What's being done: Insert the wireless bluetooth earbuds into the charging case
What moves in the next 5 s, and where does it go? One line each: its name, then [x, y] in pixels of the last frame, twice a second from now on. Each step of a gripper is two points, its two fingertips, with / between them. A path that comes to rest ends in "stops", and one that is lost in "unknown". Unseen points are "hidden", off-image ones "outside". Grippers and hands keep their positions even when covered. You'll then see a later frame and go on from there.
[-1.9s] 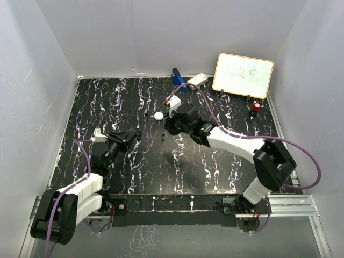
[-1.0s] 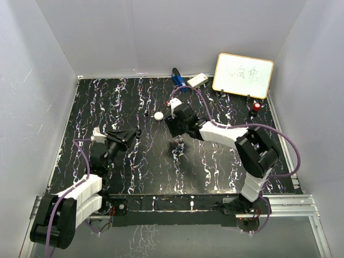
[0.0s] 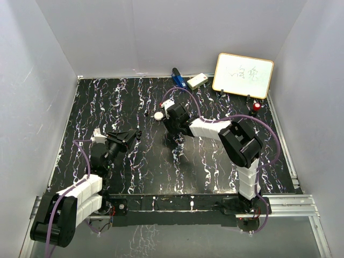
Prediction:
black charging case: [139, 135] [139, 135] [139, 135] [140, 135] [144, 130] [149, 128] [153, 127] [155, 127] stops
black earbud: [176, 138] [176, 138] [176, 138] hidden [172, 117] [170, 117] [168, 118] [163, 122] [159, 123] stops
robot's left gripper: [136, 132]/[135, 130] [136, 132]/[135, 130] [136, 133]/[135, 130] [137, 133]/[136, 131] [142, 127]/[141, 125] [148, 126]/[147, 124] [150, 124]/[150, 122] [152, 125]/[152, 123] stops
robot's right gripper: [170, 130]/[176, 127] [171, 131]/[176, 128] [172, 130]/[175, 128] [175, 118]/[178, 117] [172, 115]/[173, 115] [170, 114]/[170, 114] [169, 116]/[169, 116] [161, 122]/[162, 122] [159, 122]/[159, 122] stops

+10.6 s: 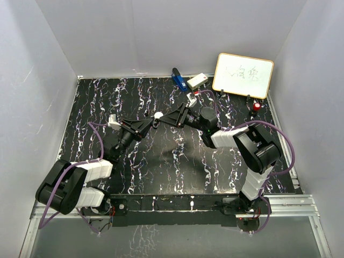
black charging case: [155, 124] [155, 124] [148, 125] [134, 126] [131, 129] [132, 131] stops
black earbud: [156, 121] [155, 122] [148, 123] [133, 124] [131, 127] [132, 128] stops
robot's left gripper: [152, 121]/[152, 119] [151, 120]/[151, 118] [143, 121]/[143, 119] [128, 125]/[127, 123] [128, 129]/[127, 128] stops
robot's right gripper: [160, 118]/[162, 119] [163, 114]/[168, 116] [167, 109]/[176, 109] [151, 115]/[160, 111] [145, 117]/[153, 112] [143, 118]/[151, 114] [144, 116]/[149, 114] [144, 115]/[147, 114] [150, 122]/[153, 121] [167, 134]/[170, 133] [177, 142]/[180, 140]

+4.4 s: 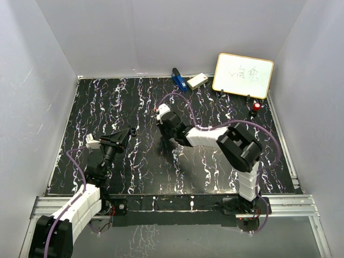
black charging case: [133, 131] [134, 132] [136, 133] [137, 134] stops
black earbud: [132, 129] [133, 129] [135, 131] [137, 132] [139, 131] stops
black earbud: hidden hidden hidden hidden hidden [182, 154] hidden hidden hidden hidden [188, 149]
robot's left gripper: [129, 130]/[128, 128] [129, 130]/[129, 128] [132, 133]/[132, 131] [133, 133]/[133, 131] stops
robot's right gripper: [162, 132]/[165, 131] [174, 138]/[177, 136] [179, 145]/[182, 144] [178, 146]/[181, 145] [179, 149]/[181, 147] [174, 143]/[187, 136] [176, 149]/[189, 143] [176, 151]/[189, 145] [178, 149]/[192, 143] [186, 144]/[200, 140] [192, 139]/[207, 136]

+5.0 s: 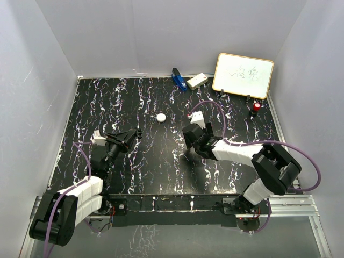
robot's right gripper: [192, 139]/[207, 136] [191, 134]/[206, 132] [192, 136]/[207, 134] [190, 138]/[204, 135] [190, 143]/[204, 140] [191, 144]/[203, 142] [190, 145]/[199, 143] [189, 144]/[195, 143] stops

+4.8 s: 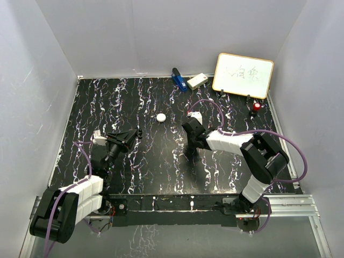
black charging case: [140, 133] [142, 132] [145, 131] [150, 129] [154, 130] [158, 130] [161, 130] [163, 130] stops
black earbud: [140, 131] [142, 130] [145, 128] [150, 127] [154, 127] [158, 128] [161, 128] [163, 128] stops
black earbud: [191, 149] hidden hidden [169, 123] [166, 126] [165, 128] [165, 126] stops
robot's left gripper: [136, 132]/[135, 130] [138, 132]/[138, 130] [143, 128]/[142, 126] [146, 127]/[146, 125] [153, 127]/[152, 125] [155, 128]/[154, 126] [158, 128]/[158, 126] [161, 128]/[160, 126] stops
robot's right gripper: [191, 144]/[194, 143] [187, 132]/[191, 132] [178, 126]/[181, 126] [169, 120]/[171, 119] [165, 125]/[167, 123] [165, 126]/[166, 124] [164, 123]/[166, 121] stops

